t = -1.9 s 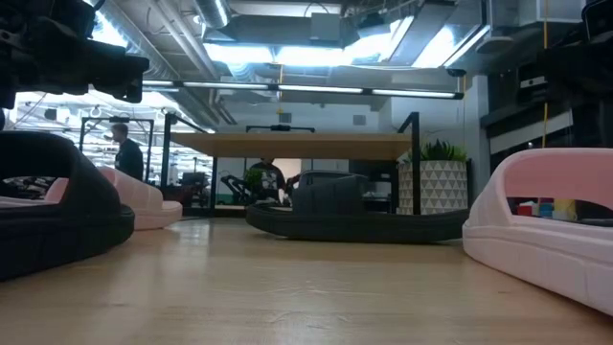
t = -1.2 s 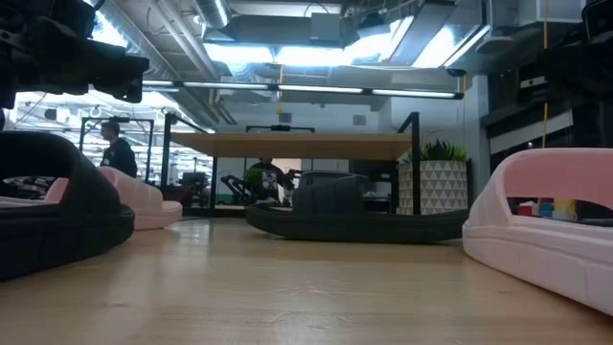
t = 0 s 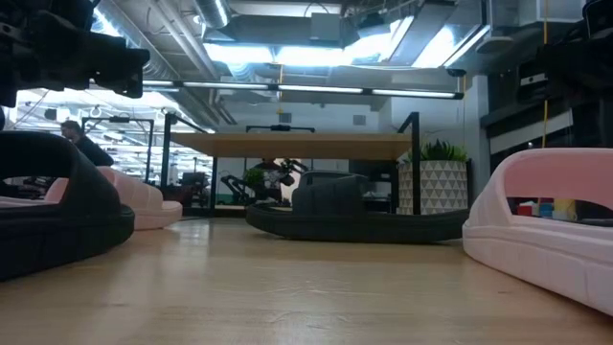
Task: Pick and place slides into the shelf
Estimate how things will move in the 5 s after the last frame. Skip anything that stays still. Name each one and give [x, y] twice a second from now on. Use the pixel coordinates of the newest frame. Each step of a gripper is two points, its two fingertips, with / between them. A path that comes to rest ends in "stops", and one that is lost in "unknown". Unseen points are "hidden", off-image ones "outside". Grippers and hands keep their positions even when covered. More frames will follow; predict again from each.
robot's left gripper: [147, 57]/[125, 48] [164, 69]/[151, 59] [152, 60]/[145, 56] [144, 70]/[144, 70] [143, 73]/[143, 73] [145, 58]/[145, 58] [134, 25]/[134, 25] [148, 21]/[148, 21] [162, 28]/[162, 28] [165, 23]/[165, 23] [172, 14]/[172, 14]
robot's right gripper: [547, 47]/[543, 48] [547, 51]/[543, 54] [547, 52]/[543, 54] [544, 53]/[544, 54] [534, 62]/[534, 62] [537, 60]/[536, 60] [543, 21]/[543, 21] [525, 11]/[525, 11] outside outside outside

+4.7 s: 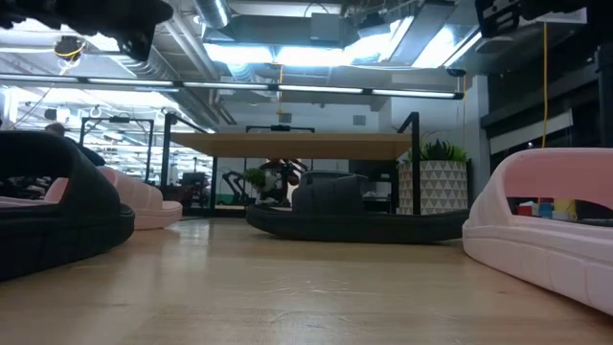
robot's left gripper: [169, 13]/[169, 13] [175, 33]/[175, 33] [181, 60]/[181, 60] [185, 61]/[185, 61] [187, 26]/[187, 26] [188, 28]/[188, 28] stops
robot's right gripper: outside outside outside outside [604, 49]/[604, 49] [609, 58]/[587, 71] outside outside/[594, 127] [610, 162]/[580, 162] [609, 183]/[579, 178] [604, 194]/[579, 186]

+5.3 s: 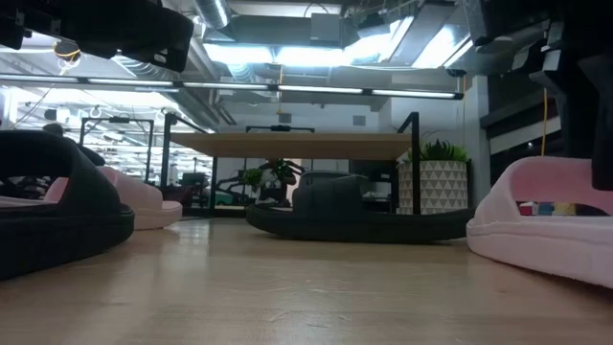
pink slide sandal: [559, 224] [557, 224] [559, 215] [561, 206] [526, 153] [481, 90] [431, 62] [397, 72] [375, 89] [371, 98] [372, 105]
robot's left gripper: [187, 32]/[187, 32] [187, 32]/[187, 32] [187, 32]/[187, 32] [187, 32]/[187, 32] [188, 33]/[188, 33] [188, 33]/[188, 33] [205, 46]/[205, 46] [249, 68]/[249, 68] [258, 79]/[258, 79] [232, 59]/[232, 59] [206, 72]/[206, 72]
robot's right gripper: [609, 193]/[585, 184] [589, 188]/[570, 178] [576, 181]/[574, 180] [583, 172]/[582, 172] [527, 81]/[527, 81] [450, 69]/[450, 68] [408, 50]/[408, 50] [389, 61]/[390, 61] [374, 83]/[374, 83] [372, 92]/[372, 91] [373, 95]/[373, 95]

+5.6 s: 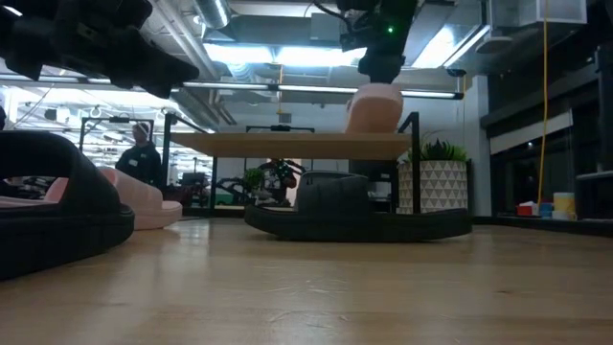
pink slide sandal: [374, 113] [375, 113] [378, 115] [380, 120] [379, 123] [379, 122] [380, 122] [382, 122] stops
robot's right gripper: [375, 105]/[375, 105] [378, 106]/[378, 106] [379, 107]/[379, 107] [382, 119]/[382, 119] [377, 117]/[377, 117] [377, 117]/[377, 117] [378, 117]/[378, 117] [379, 118]/[379, 117] stops

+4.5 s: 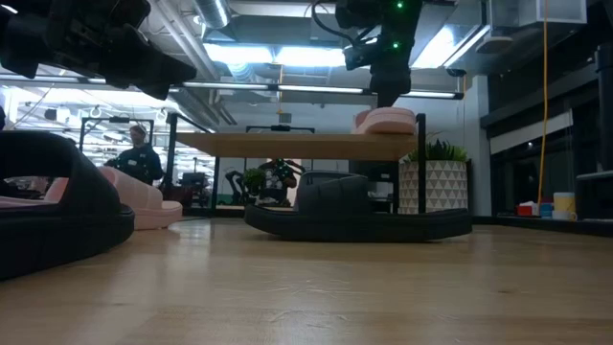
robot's left gripper: [194, 75]/[194, 75] [194, 75]/[194, 75] [193, 76]/[193, 76] [193, 76]/[193, 76] [192, 79]/[192, 79] [186, 70]/[186, 70] [185, 63]/[185, 63] [183, 64]/[183, 64] [146, 74]/[146, 74] [115, 104]/[115, 104] [108, 117]/[108, 117]
robot's right gripper: [384, 119]/[384, 118] [383, 119]/[383, 117] [383, 121]/[384, 114] [368, 88]/[372, 83] [375, 83]/[375, 83] [384, 98]/[384, 97] [402, 90]/[402, 90] [415, 102]/[414, 102] [414, 101]/[413, 102] [403, 109]/[403, 109] [402, 110]/[401, 111]

